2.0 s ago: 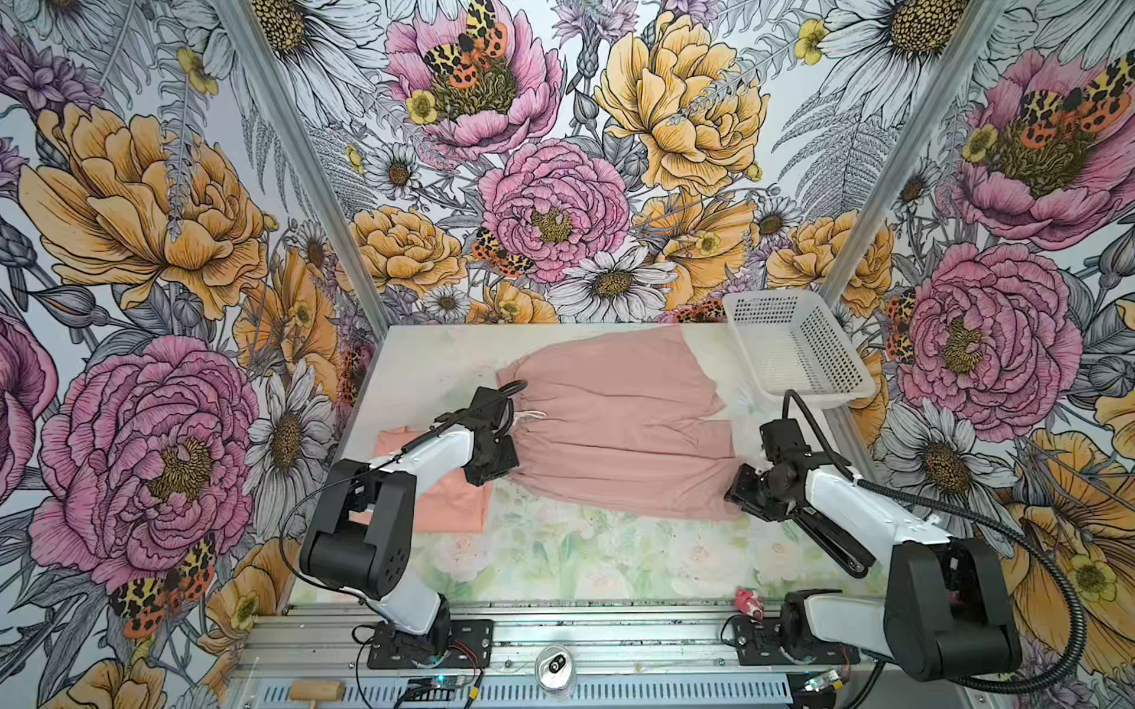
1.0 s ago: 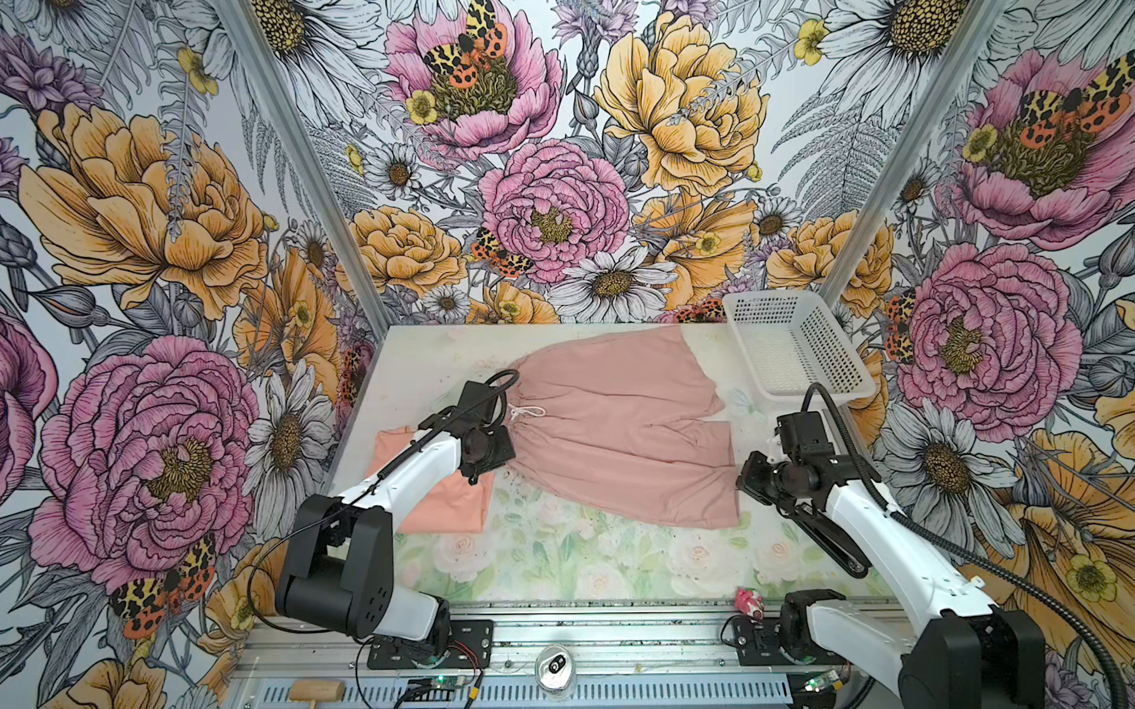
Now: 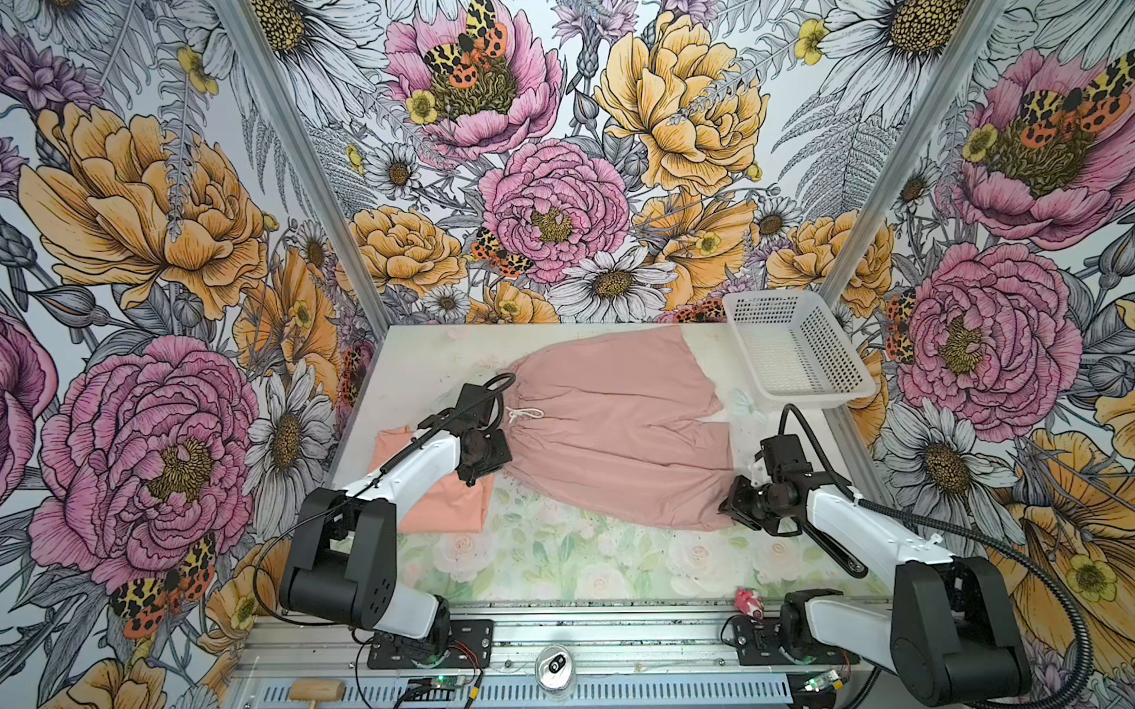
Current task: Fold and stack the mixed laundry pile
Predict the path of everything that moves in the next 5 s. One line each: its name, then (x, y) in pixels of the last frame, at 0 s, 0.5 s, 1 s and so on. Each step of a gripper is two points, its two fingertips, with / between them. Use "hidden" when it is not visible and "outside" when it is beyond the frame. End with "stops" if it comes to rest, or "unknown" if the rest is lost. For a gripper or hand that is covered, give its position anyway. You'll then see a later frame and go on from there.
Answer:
dusty pink shorts: (622, 427) (620, 423) (618, 420) (629, 429) (649, 447) (668, 460) (668, 451) (655, 442) (640, 436) (635, 432) (631, 429)
left gripper: (505, 464)/(511, 459) (502, 464)/(508, 458) (500, 464)/(505, 458) (514, 483)/(518, 475) (540, 514)/(543, 506) (558, 536)/(560, 527) (539, 508)/(542, 500) (526, 487)/(529, 480) (518, 477)/(521, 470) (513, 473)/(516, 466) (513, 461)/(516, 454)
right gripper: (718, 509)/(725, 502) (734, 498)/(741, 491) (751, 487)/(756, 481) (779, 481)/(784, 475) (815, 479)/(820, 472) (837, 463)/(842, 456) (778, 389)/(782, 382) (727, 347)/(731, 341) (692, 328)/(697, 324) (669, 328)/(674, 326) (663, 339)/(669, 337)

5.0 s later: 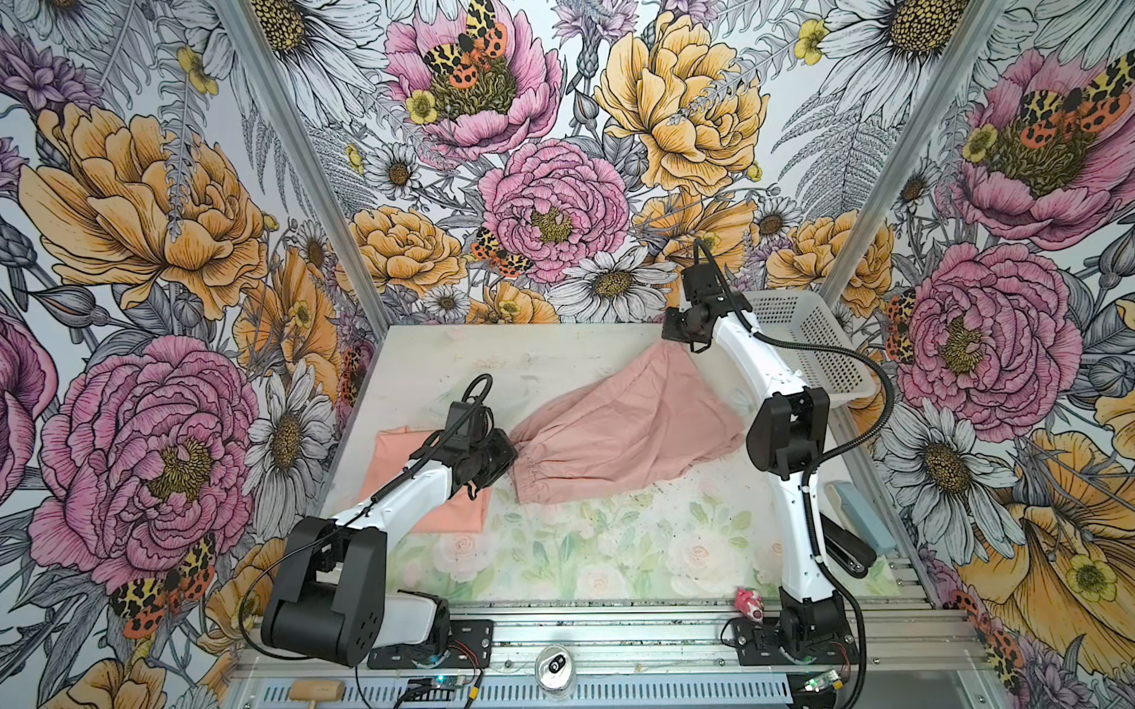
left gripper: (513, 461)/(516, 454) (511, 448)/(518, 440) (520, 454)/(525, 443) (520, 451)/(527, 441) (521, 447)/(530, 438) (522, 443)/(533, 435) (526, 436)/(536, 428) (529, 429)/(539, 422) (536, 431)/(545, 424) (553, 459)/(562, 450) (560, 451)/(569, 442)
right gripper: (663, 339)/(669, 337) (663, 339)/(669, 337) (663, 339)/(669, 337) (665, 340)/(672, 341) (667, 342)/(675, 344) (671, 349)/(680, 353) (684, 374)/(695, 379) (697, 400)/(709, 405) (704, 423)/(717, 428) (693, 437)/(706, 441) (710, 442)/(720, 446)

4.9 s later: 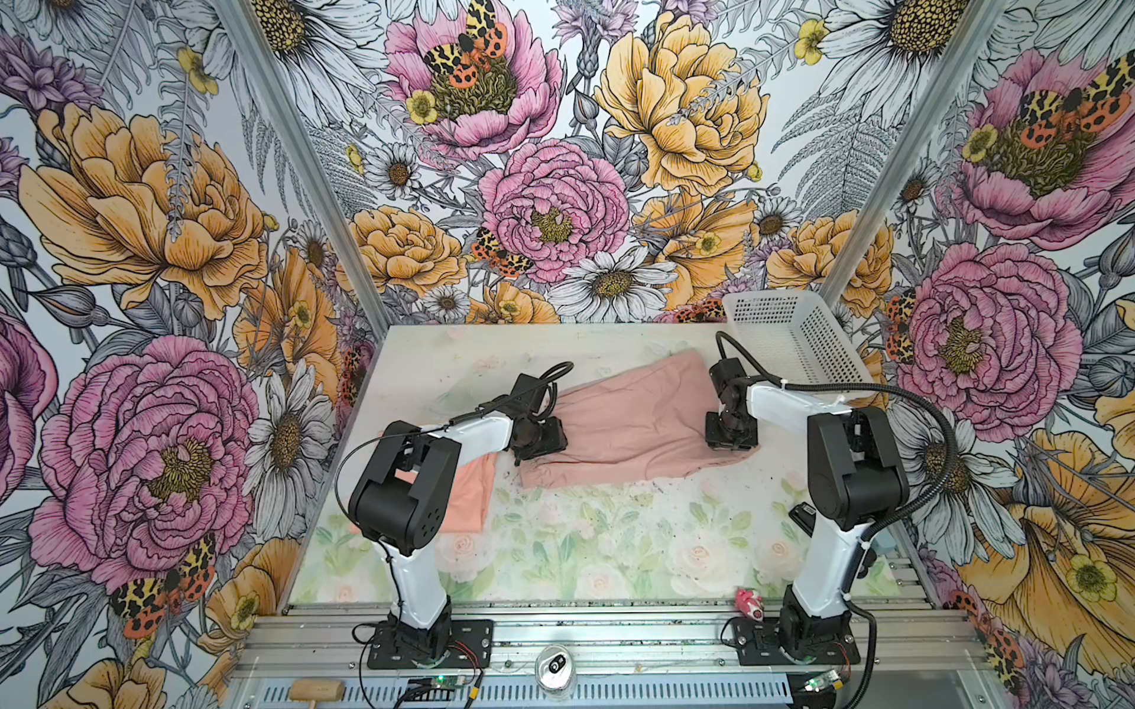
dusty pink shorts: (640, 425) (653, 425) (657, 428) (658, 429) (662, 430) (667, 429) (667, 429) (630, 427) (612, 439) (602, 443) (615, 444)
left gripper: (557, 452)/(566, 443) (575, 448)/(584, 438) (548, 459)/(557, 448) (546, 457)/(555, 447) (558, 447)/(567, 438) (555, 443)/(564, 436) (557, 440)/(566, 432) (520, 411)/(530, 406) (502, 421)/(512, 417) (506, 415)/(517, 412) (562, 411)/(572, 408)
right gripper: (708, 441)/(718, 445) (718, 445)/(729, 448) (721, 450)/(732, 454) (708, 436)/(720, 439) (676, 428)/(688, 430) (672, 438)/(683, 440) (685, 438)/(693, 440) (644, 424)/(651, 427) (577, 428)/(586, 431) (606, 425)/(615, 429) (656, 439)/(663, 442)

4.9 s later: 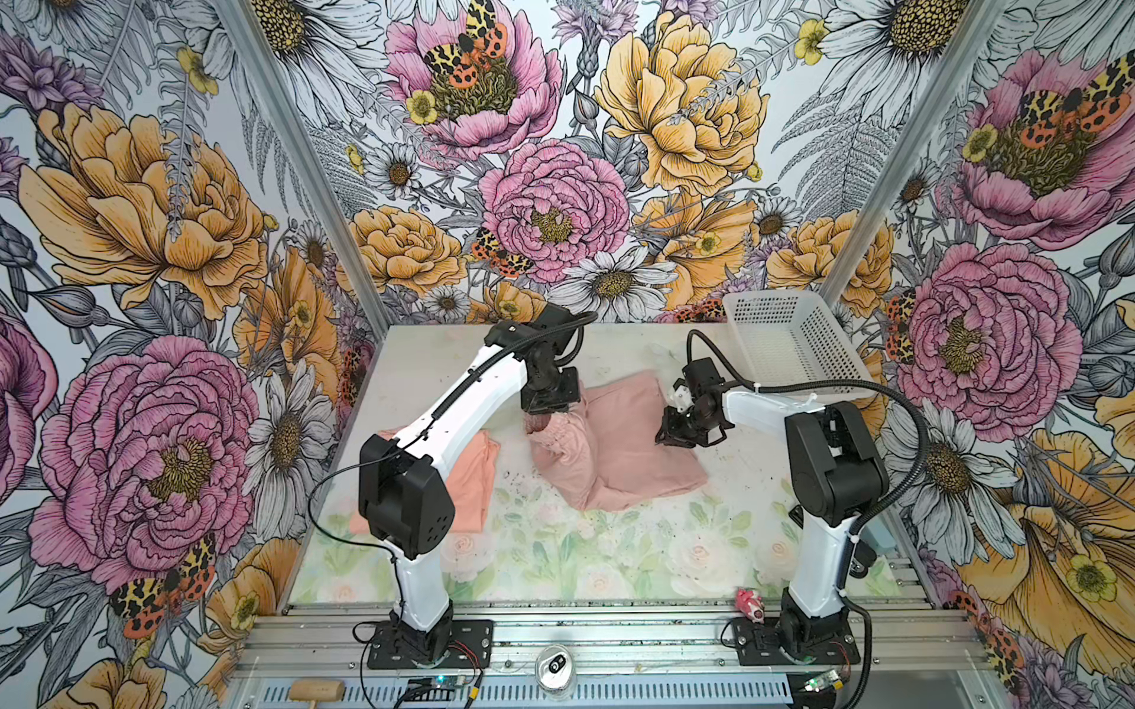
left gripper: (551, 411)/(562, 408) (602, 410)/(612, 408) (594, 417)/(607, 411) (573, 425)/(588, 416) (551, 434)/(569, 421) (552, 437)/(570, 423) (565, 435)/(586, 422) (573, 436)/(594, 425) (607, 383)/(626, 379) (582, 393)/(596, 392) (560, 451)/(571, 446)
right gripper: (656, 440)/(663, 443) (653, 435)/(662, 439) (646, 427)/(654, 431) (637, 418)/(644, 422) (628, 409)/(635, 413) (662, 407)/(670, 411) (669, 416)/(676, 419) (677, 411)/(690, 420) (663, 473)/(683, 482) (665, 457)/(681, 463) (653, 414)/(665, 418)

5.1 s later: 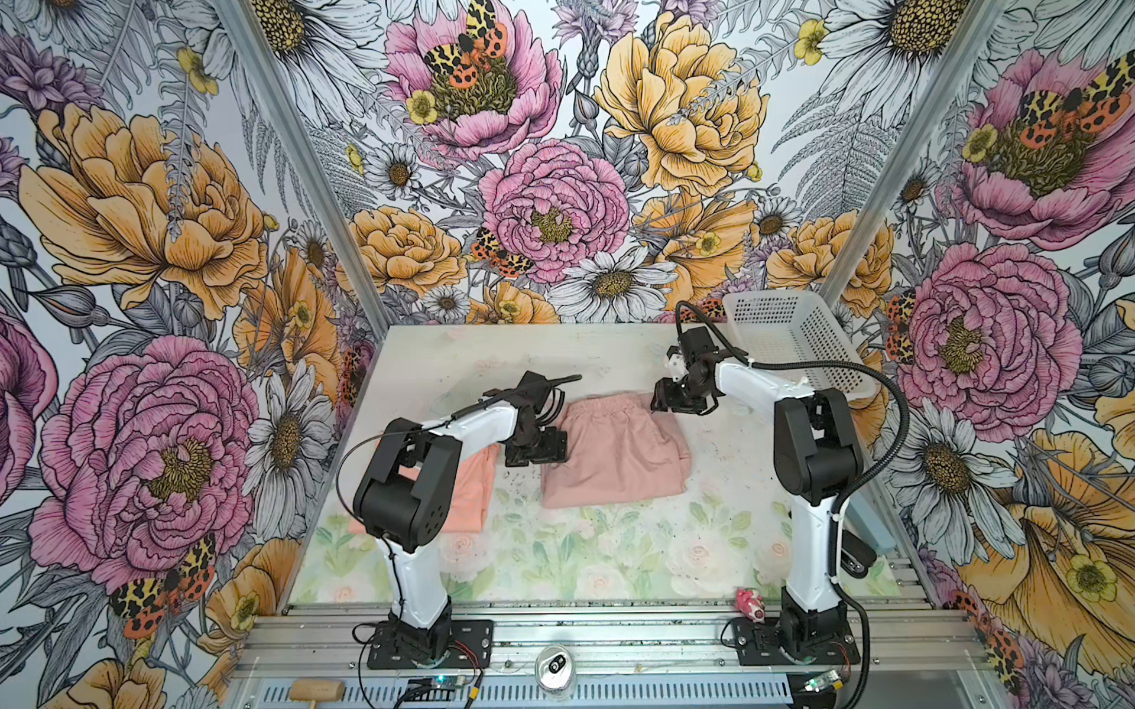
dusty pink shorts: (615, 450) (615, 454) (615, 454) (593, 455) (510, 453) (436, 467) (421, 482) stops
left gripper: (555, 463)/(566, 457) (556, 460)/(570, 452) (567, 460)/(578, 452) (542, 462)/(550, 454) (461, 452)/(470, 444) (394, 456)/(404, 446) (394, 458)/(410, 444) (488, 445)/(504, 429) (531, 462)/(541, 435) (518, 461)/(531, 440) (511, 461)/(527, 447)
right gripper: (651, 406)/(661, 409) (657, 416)/(674, 421) (652, 445)/(666, 448) (634, 450)/(641, 453) (557, 448)/(564, 451) (486, 463)/(494, 467) (498, 454)/(515, 463) (605, 421)/(622, 439) (694, 420)/(700, 443) (727, 424)/(727, 449) (732, 427)/(729, 456)

